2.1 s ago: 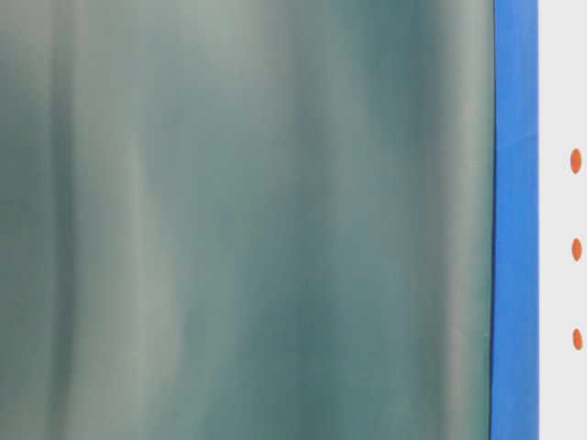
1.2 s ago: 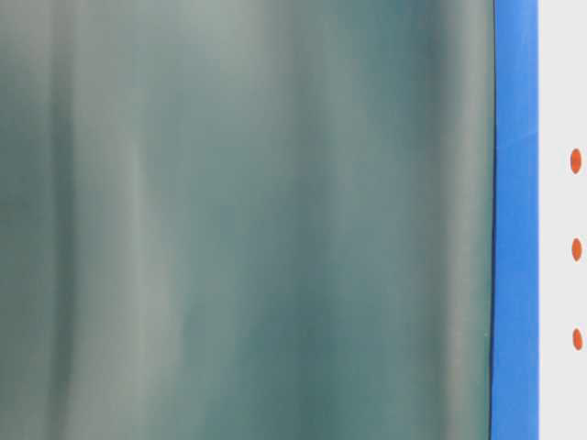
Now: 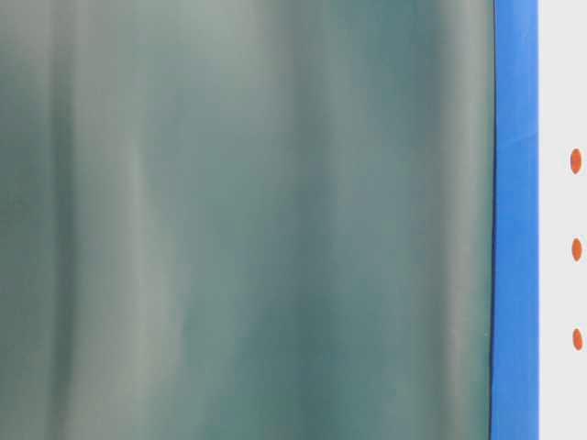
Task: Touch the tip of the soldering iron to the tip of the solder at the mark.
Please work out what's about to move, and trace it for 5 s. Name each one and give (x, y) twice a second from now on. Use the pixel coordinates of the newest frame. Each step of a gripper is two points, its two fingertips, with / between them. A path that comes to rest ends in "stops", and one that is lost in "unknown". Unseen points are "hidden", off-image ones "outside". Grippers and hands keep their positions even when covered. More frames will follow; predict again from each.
red-handled soldering iron: hidden hidden hidden (487, 36) (473, 85) (465, 113) (468, 112) (479, 111) (502, 133) (532, 176) (537, 180)
yellow solder wire: hidden hidden hidden (512, 401) (515, 401) (523, 402) (558, 410) (568, 392) stops
right gripper: outside outside outside outside outside (486, 84)/(478, 89) (489, 84)/(481, 89) (500, 82)/(492, 87) (522, 105)/(515, 110) (551, 150)/(544, 155) (557, 153)/(550, 158)

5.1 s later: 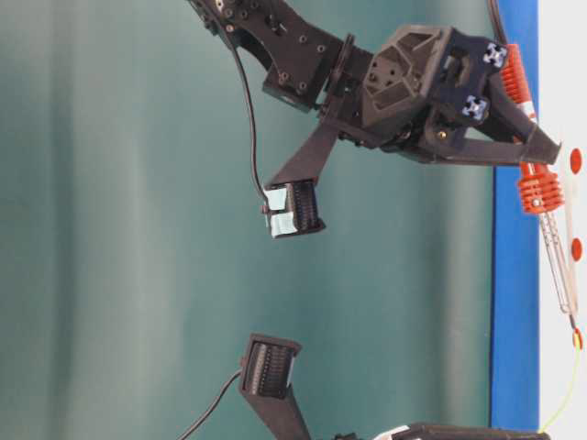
red-handled soldering iron: (537, 180) (538, 180) (538, 180) (538, 180) (538, 180) (538, 181) (511, 186) (489, 153) (473, 119) (474, 98) (489, 93)
yellow solder wire: (568, 392) (568, 392) (568, 392) (568, 392) (553, 395) (481, 411) (477, 422) (488, 411) (509, 376) (546, 342) (565, 340)
left gripper: (549, 438)/(546, 435) (549, 438)/(546, 435) (549, 438)/(546, 435) (549, 438)/(546, 435) (549, 438)/(546, 435) outside outside outside outside (561, 358)/(557, 349) (580, 354)/(576, 344)
right gripper: (558, 153)/(550, 158) (560, 153)/(553, 158) (560, 153)/(553, 158) (560, 153)/(553, 158) (560, 153)/(553, 158) (560, 154)/(553, 159) (530, 159)/(523, 164) (509, 126)/(502, 131) (493, 91)/(486, 97) (495, 68)/(488, 74) (511, 63)/(504, 68)

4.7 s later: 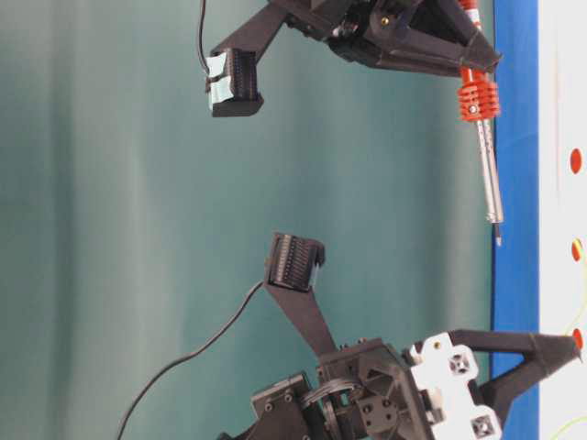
red-handled soldering iron: (477, 93) (499, 94) (520, 96) (542, 97) (542, 97) (542, 97) (542, 97) (533, 97) (509, 95) (485, 94) (448, 42)
yellow solder wire: (563, 339) (566, 340) (569, 342) (572, 343) (572, 343) (570, 343) (567, 343) (548, 351) (505, 372) (462, 393) (452, 392)
left gripper: (580, 352)/(575, 342) (581, 356)/(576, 346) (582, 360)/(578, 349) (583, 364)/(579, 353) (583, 364)/(579, 353) (581, 364)/(577, 353) (578, 363)/(574, 352) (576, 363)/(572, 352) outside outside outside
right gripper: (499, 62)/(492, 68) (520, 63)/(513, 69) (541, 64)/(534, 70) (562, 65)/(555, 71) (562, 65)/(555, 71) (562, 65)/(555, 71) (562, 65)/(555, 71) (553, 65)/(546, 70) (529, 64)/(522, 69) (506, 63)/(499, 68) (462, 3)/(456, 7)

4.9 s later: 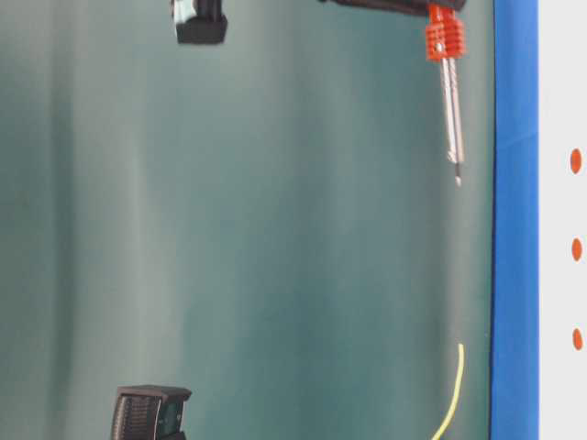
red-handled soldering iron: (446, 43) (456, 35) (479, 26) (490, 25) (501, 26) (522, 31) (536, 35) (540, 35) stops
yellow solder wire: (455, 398) (442, 370) (446, 320) (452, 323) stops
left gripper: outside (454, 390)/(449, 380) (521, 273)/(517, 264) (540, 264)/(535, 254) (554, 258)/(549, 247) stops

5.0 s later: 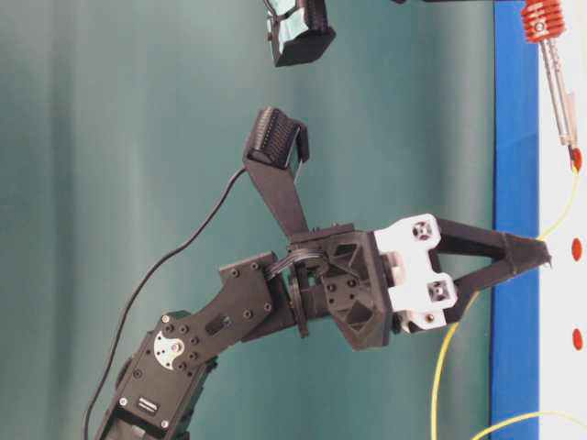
red-handled soldering iron: (545, 35) (544, 36) (523, 38) (420, 35) (371, 35) hidden hidden hidden hidden hidden hidden
yellow solder wire: (455, 325) (428, 336) (404, 346) (411, 356) (420, 373) hidden hidden hidden hidden hidden hidden
left gripper: (550, 258)/(546, 247) (486, 306)/(482, 296) (431, 351)/(427, 340) (423, 379)/(418, 368) outside outside outside outside outside outside outside

